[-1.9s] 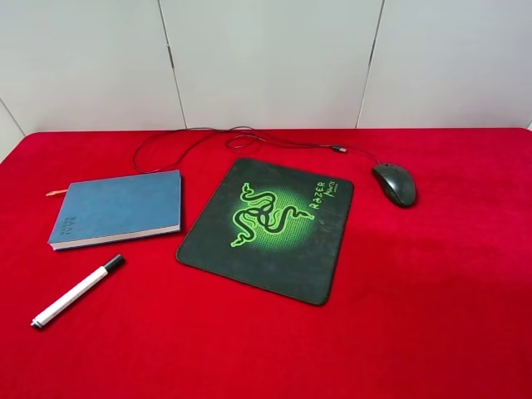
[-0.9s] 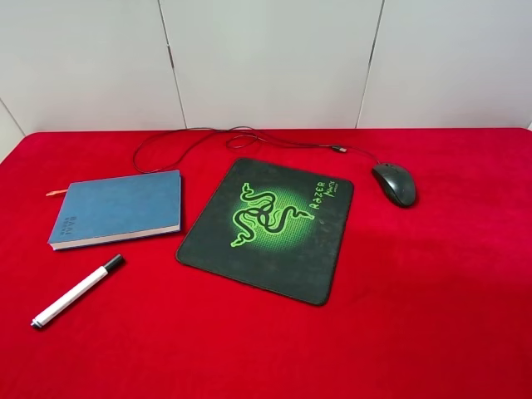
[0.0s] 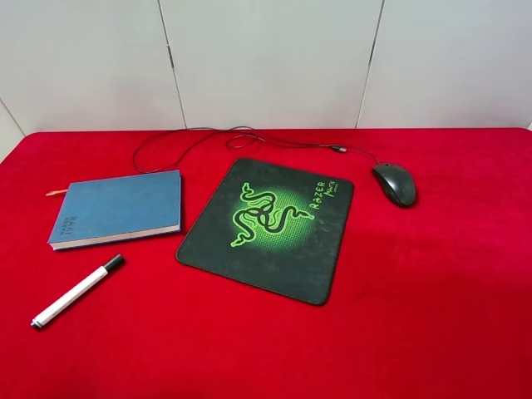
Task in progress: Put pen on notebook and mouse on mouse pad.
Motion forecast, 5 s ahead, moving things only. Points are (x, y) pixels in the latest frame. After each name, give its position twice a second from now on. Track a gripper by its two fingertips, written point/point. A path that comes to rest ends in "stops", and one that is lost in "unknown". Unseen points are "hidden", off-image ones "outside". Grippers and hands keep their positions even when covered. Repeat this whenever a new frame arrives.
white marker pen with black cap: (78, 291) (78, 291) (78, 291) (78, 291) (78, 291) (78, 291) (79, 291) (81, 293) (84, 297) (79, 285) (65, 254)
left gripper: outside outside (58, 272)/(63, 275) (74, 291)/(88, 298) (68, 289)/(106, 312) (69, 290)/(105, 312) (73, 293)/(101, 311) (75, 299)/(92, 311) (75, 305)/(83, 312) (69, 293)/(77, 300) (55, 263)/(63, 269)

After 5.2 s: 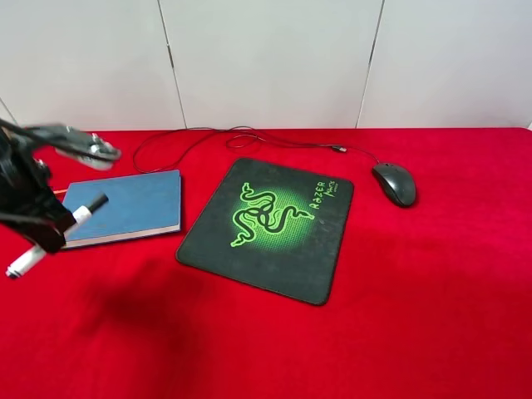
white marker pen with black cap: (57, 236) (51, 185) (72, 177) (100, 183) (110, 186) (117, 191) (126, 200) (133, 208) stops
left gripper: (47, 245)/(55, 252) (43, 195)/(51, 202) (63, 185)/(71, 192) (90, 189)/(98, 195) (100, 192)/(108, 199) (100, 193)/(116, 203) (97, 196)/(124, 210) (94, 198)/(132, 215) (90, 190)/(131, 208) (75, 174)/(123, 191) (49, 159)/(87, 174)

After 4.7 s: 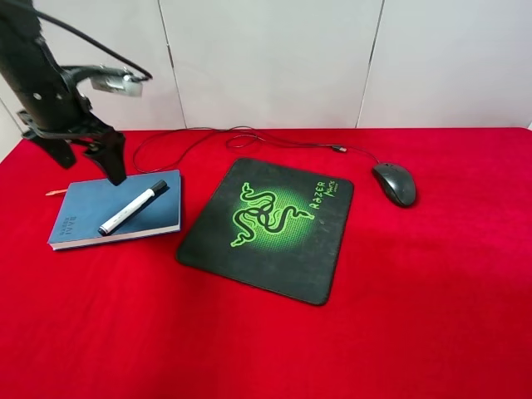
left gripper: (67, 168)/(118, 184) (39, 153)/(70, 169) (11, 139)/(21, 154) outside outside outside outside outside outside outside outside

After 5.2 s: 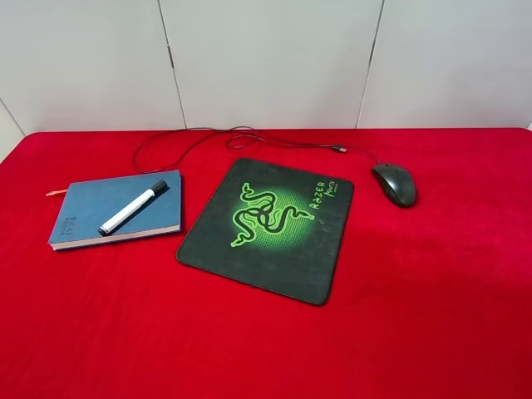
black wired mouse: (395, 184) (395, 184) (395, 184) (395, 184) (395, 184) (395, 184) (396, 181) (398, 175) (400, 169) (393, 165) (339, 177)
right gripper: outside outside outside (390, 143)/(438, 131) (383, 163)/(430, 152) (375, 182)/(421, 172) (372, 189)/(414, 180) (378, 182)/(415, 174) (383, 176)/(416, 169) (378, 171)/(410, 163) (324, 184)/(356, 176)

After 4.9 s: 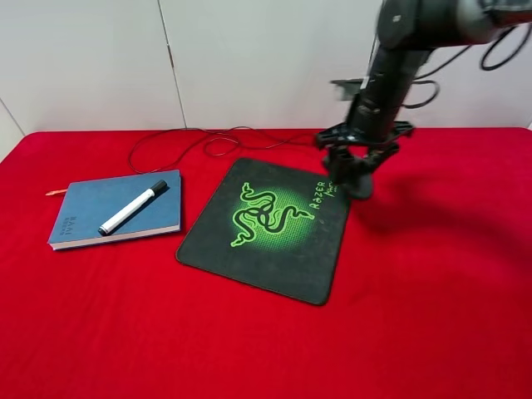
black wired mouse: (349, 175) (290, 186) (278, 214) (280, 215) (282, 217) stops
right gripper: (334, 183)/(366, 175) (272, 193)/(305, 183) (260, 224)/(294, 212) (259, 223)/(297, 207) (258, 222)/(301, 202) (258, 220)/(305, 196) (274, 196)/(328, 170) (282, 170)/(344, 147) (339, 193)/(406, 162) (429, 248)/(480, 215) (499, 293)/(530, 262)

